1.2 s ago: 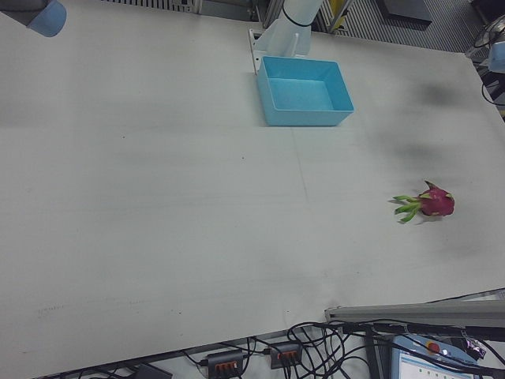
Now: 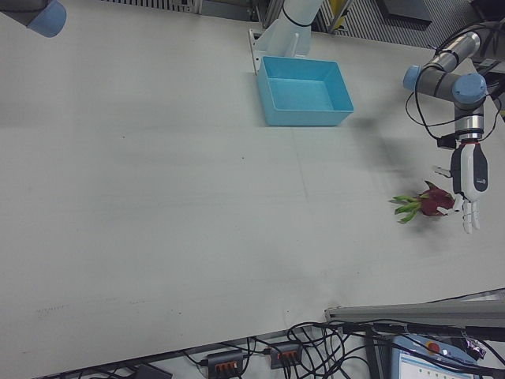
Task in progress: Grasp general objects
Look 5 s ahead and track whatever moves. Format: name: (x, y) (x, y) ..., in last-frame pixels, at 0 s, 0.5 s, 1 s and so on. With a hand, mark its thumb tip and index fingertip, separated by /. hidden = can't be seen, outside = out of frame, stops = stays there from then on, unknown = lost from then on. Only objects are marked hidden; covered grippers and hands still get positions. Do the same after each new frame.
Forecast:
pink dragon fruit: (428, 203) (428, 203) (428, 203) (429, 202) (431, 202) (432, 201) (433, 200) (433, 198) (430, 189) (406, 162) (374, 123)
robot hand: (433, 168)/(438, 208) (430, 173)/(433, 211) (427, 178)/(428, 214) (427, 179)/(426, 214) (428, 179)/(428, 213) (430, 178)/(431, 212) (432, 178)/(431, 209) (434, 175)/(431, 204) (436, 167)/(429, 195) (418, 151)/(404, 166) (385, 118)/(369, 125)

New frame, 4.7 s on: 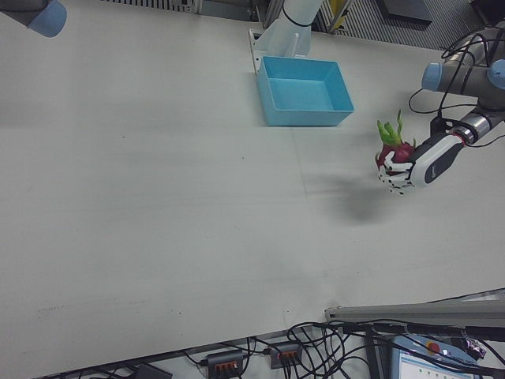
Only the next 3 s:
pink dragon fruit: (395, 150) (355, 101) (318, 54) (312, 47) (316, 64) (320, 82) (323, 96)
robot hand: (410, 144)/(392, 152) (364, 97)/(349, 102) (322, 52)/(309, 55) (318, 46)/(304, 49) (325, 61)/(311, 73) (333, 76)/(318, 98) (339, 88)/(324, 118)

